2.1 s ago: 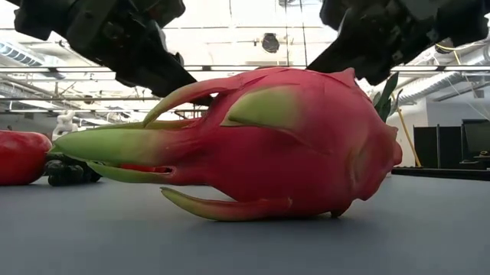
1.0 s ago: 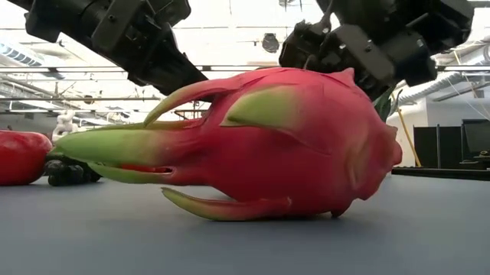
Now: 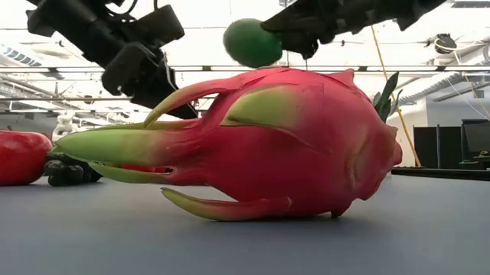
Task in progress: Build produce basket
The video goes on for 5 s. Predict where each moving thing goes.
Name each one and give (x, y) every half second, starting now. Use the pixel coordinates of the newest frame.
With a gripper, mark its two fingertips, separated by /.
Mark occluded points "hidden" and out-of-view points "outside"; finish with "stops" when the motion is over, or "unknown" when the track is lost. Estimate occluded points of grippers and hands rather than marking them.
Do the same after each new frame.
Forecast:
pink dragon fruit: (256, 143) (256, 143) (256, 143) (256, 143) (256, 143) (256, 143) (256, 143) (256, 143) (256, 109) (255, 67) (248, 50)
green lime: (253, 44) hidden hidden hidden hidden hidden hidden hidden hidden (288, 157) (288, 157)
robot's left gripper: (198, 115)/(196, 118) (198, 126)/(199, 133) (193, 132)/(195, 138) (195, 131)/(196, 138) (184, 144)/(186, 150) (192, 127)/(193, 129) (212, 28)/(195, 2) (220, 47)/(212, 29) (218, 68)/(212, 52) (216, 73)/(212, 60) (210, 95)/(213, 85)
robot's right gripper: (259, 31)/(259, 45) (264, 90)/(270, 92) (275, 124)/(281, 125) (266, 116)/(273, 116) (230, 71)/(237, 76) (215, 32)/(217, 45) outside/(278, 13) outside/(283, 66) (314, 87)/(271, 159) (297, 53)/(275, 90) outside

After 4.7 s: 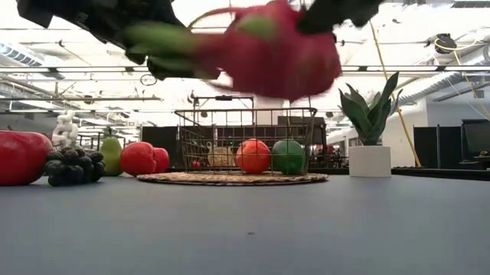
pink dragon fruit: (254, 50) (244, 50) (252, 83) (267, 118) (271, 109) (274, 99) (277, 113) (278, 121) (279, 127) (280, 131) (281, 133)
robot's left gripper: (217, 74)/(216, 61) (207, 100)/(211, 91) (202, 107)/(205, 98) (197, 112)/(201, 103) (198, 111)/(202, 104) (199, 111)/(203, 103) (199, 111)/(201, 105) (201, 111)/(203, 106) (200, 112)/(203, 106) (207, 96)/(206, 89) (228, 51)/(224, 43)
robot's right gripper: (285, 31)/(275, 53) outside/(243, 2) (268, 109)/(272, 109) (274, 112)/(276, 113) (274, 106)/(280, 105) (278, 91)/(285, 93) (282, 115)/(288, 112) (274, 108)/(284, 109) (273, 93)/(283, 92) outside/(320, 42) outside

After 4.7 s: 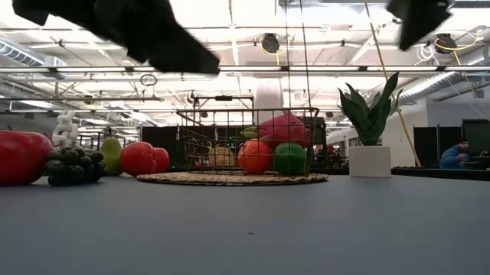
robot's left gripper: (219, 68)/(218, 58) (231, 61)/(229, 56) (237, 65)/(235, 62) (239, 65)/(238, 62) (239, 65)/(238, 62) (239, 65)/(238, 61) (239, 65)/(238, 62) (239, 65)/(238, 62) (239, 66)/(238, 62) (238, 69)/(237, 65) (231, 77)/(231, 68)
robot's right gripper: outside/(403, 49) outside outside outside outside outside outside outside outside outside (276, 24)/(276, 24)

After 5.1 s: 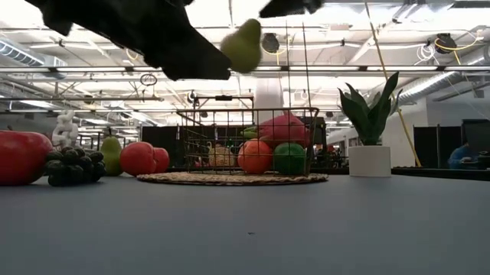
green pear: (242, 47) (232, 91) (224, 129) (224, 141) (224, 154) stops
robot's left gripper: (228, 73)/(228, 62) (193, 79)/(200, 76) (190, 84)/(198, 81) (192, 86)/(200, 85) (170, 105)/(176, 106) (125, 115)/(132, 116) (100, 119)/(111, 120) (109, 125)/(121, 130) (108, 126)/(131, 133) (108, 130)/(123, 135) (103, 134)/(112, 138)
robot's right gripper: (260, 18)/(260, 18) (239, 96)/(239, 96) (234, 105)/(235, 106) (230, 95)/(235, 97) (230, 36)/(233, 41) (233, 52)/(233, 62) (243, 9)/(237, 23) (221, 7)/(225, 24) (220, 3)/(224, 24) (226, 20)/(227, 39) (225, 20)/(227, 39)

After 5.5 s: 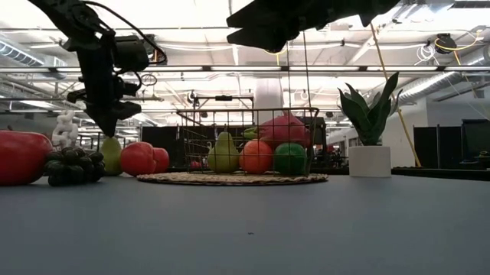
green pear: (110, 157) (116, 137) (165, 98) (202, 83) (214, 115) (214, 152) stops
robot's left gripper: (110, 137)/(112, 137) (118, 115)/(118, 115) (158, 65)/(158, 65) (197, 60)/(197, 59) (217, 83)/(217, 83) (214, 105)/(219, 103) (199, 54)/(207, 48) (128, 78)/(132, 72) (101, 108)/(91, 100) (86, 95)/(75, 88) (99, 94)/(94, 89)
robot's right gripper: (226, 21)/(227, 38) (235, 43)/(235, 59) (252, 17)/(251, 40) outside/(285, 21) (307, 6)/(302, 32) (310, 17)/(305, 42) (323, 48)/(315, 75) (332, 19)/(307, 54) (176, 40)/(182, 67) (93, 72)/(111, 92) (61, 122)/(89, 127)

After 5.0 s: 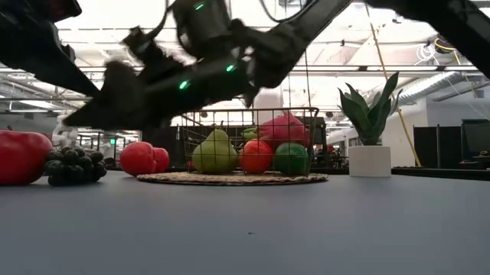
bunch of dark grapes: (74, 167) (74, 167) (71, 167) (131, 165) (276, 145) (383, 171) (383, 171) (338, 140) (293, 109) (248, 79) (245, 105)
robot's left gripper: (99, 94)/(94, 89) (79, 115)/(83, 115) (79, 115)/(83, 115) (74, 118)/(76, 117) (77, 116)/(79, 114) (79, 116)/(82, 114) (81, 115)/(83, 113) (81, 115)/(83, 113) (91, 106)/(94, 103) (111, 105)/(116, 103) (106, 117)/(110, 116)
robot's right gripper: (61, 122)/(89, 127) (48, 155)/(81, 149) (68, 165)/(76, 163) (132, 143)/(133, 143) (294, 60)/(288, 74) (307, 93)/(305, 126) (334, 129)/(332, 152) (329, 173)/(326, 184) (262, 7)/(262, 10) (246, 64)/(246, 65) (240, 89)/(244, 92)

